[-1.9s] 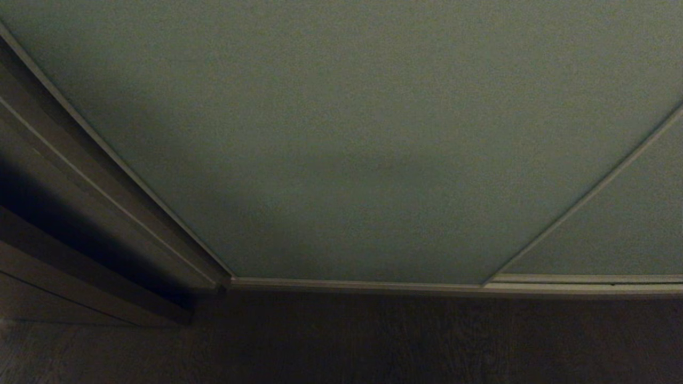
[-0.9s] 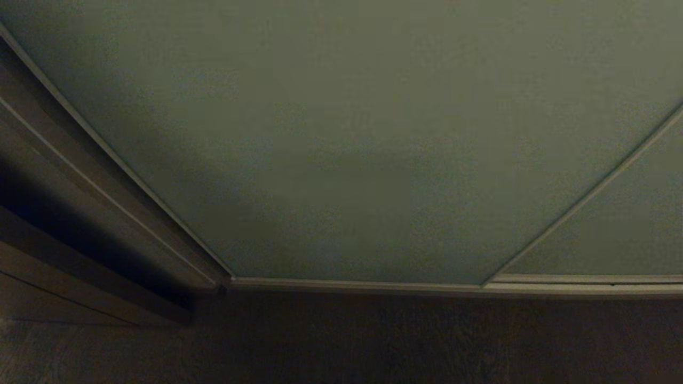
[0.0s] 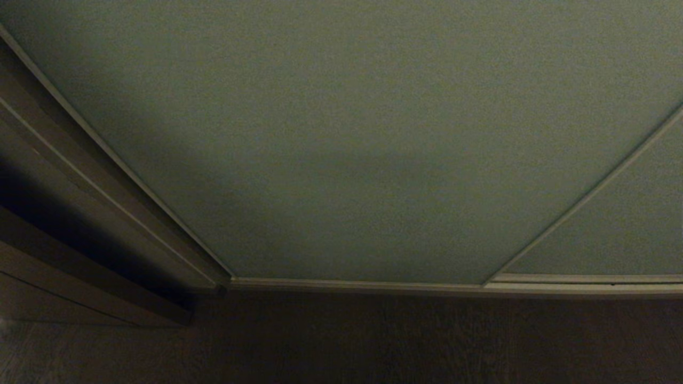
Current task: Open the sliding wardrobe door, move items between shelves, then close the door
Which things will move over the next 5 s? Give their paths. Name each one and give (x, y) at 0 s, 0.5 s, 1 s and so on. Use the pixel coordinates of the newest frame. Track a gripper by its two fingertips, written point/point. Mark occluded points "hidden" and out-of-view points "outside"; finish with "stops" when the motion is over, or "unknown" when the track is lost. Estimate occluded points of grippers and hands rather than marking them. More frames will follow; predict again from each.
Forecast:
pale green sliding wardrobe door: (365, 124) (365, 124) (370, 125) (381, 126) (395, 128) (405, 129) (413, 129) (440, 132) (480, 137) (516, 143) (544, 149)
robot's left gripper: outside outside outside outside outside outside outside outside outside (104, 18)/(105, 18) (26, 199)/(28, 199)

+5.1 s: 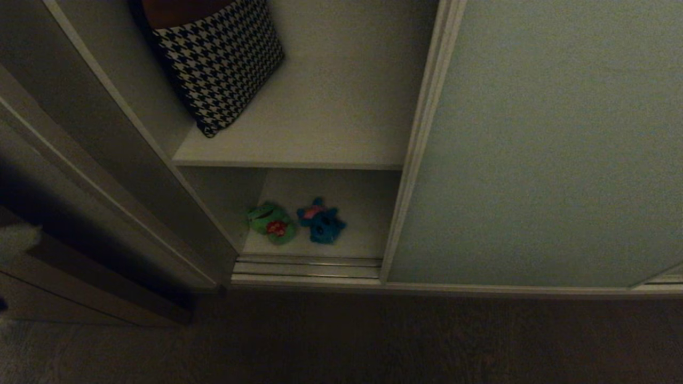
pale green sliding wardrobe door: (547, 149) (569, 158) (590, 170) (602, 183) (607, 192) (609, 199) (611, 206) (614, 211) (618, 214) stops
green frog plush toy: (272, 223) (272, 223) (272, 223) (272, 223) (271, 219) (269, 212) (266, 206) (260, 191) (252, 173) (245, 159) (240, 149)
robot's left gripper: (21, 231)/(22, 231) outside outside outside stops

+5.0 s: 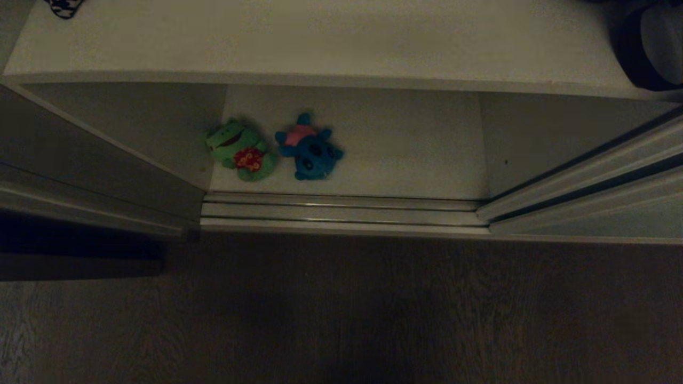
robot's left gripper: outside outside (44, 362)/(45, 362) (158, 272)/(158, 272) (214, 239)/(215, 239) (221, 192)/(228, 192) (215, 178)/(243, 176) (220, 167)/(255, 164) (225, 164)/(255, 161) (243, 167)/(248, 166) (235, 165)/(240, 165)

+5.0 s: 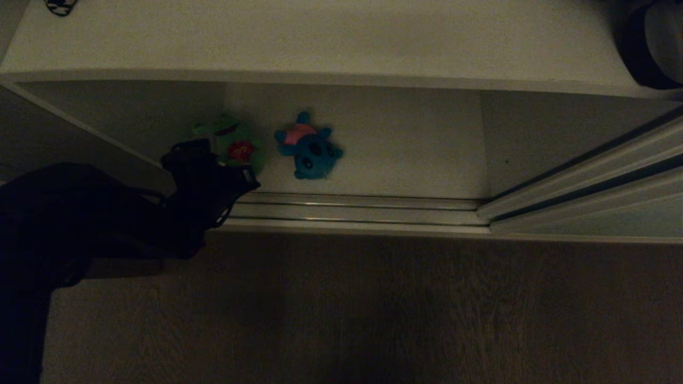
green frog plush toy: (228, 146) (217, 190) (181, 258) (83, 334) hidden hidden hidden (2, 27) (41, 21) (90, 8) hidden
robot's left gripper: (235, 165)/(240, 165) (220, 211)/(226, 210) (175, 288)/(182, 288) outside outside outside outside outside (3, 8)/(7, 4) outside outside

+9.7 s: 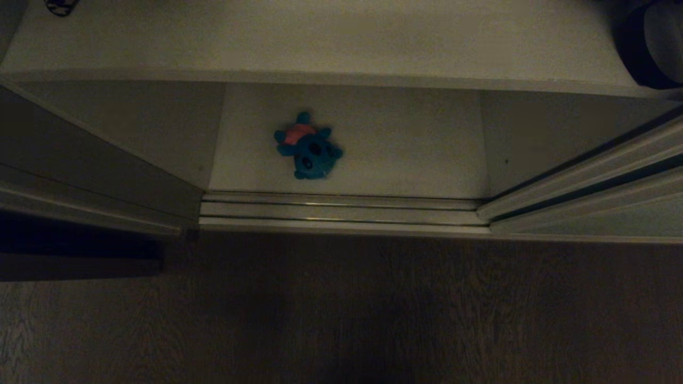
robot's left gripper: outside outside outside outside outside outside outside outside (87, 38)/(107, 35) (2, 286)/(3, 286) outside

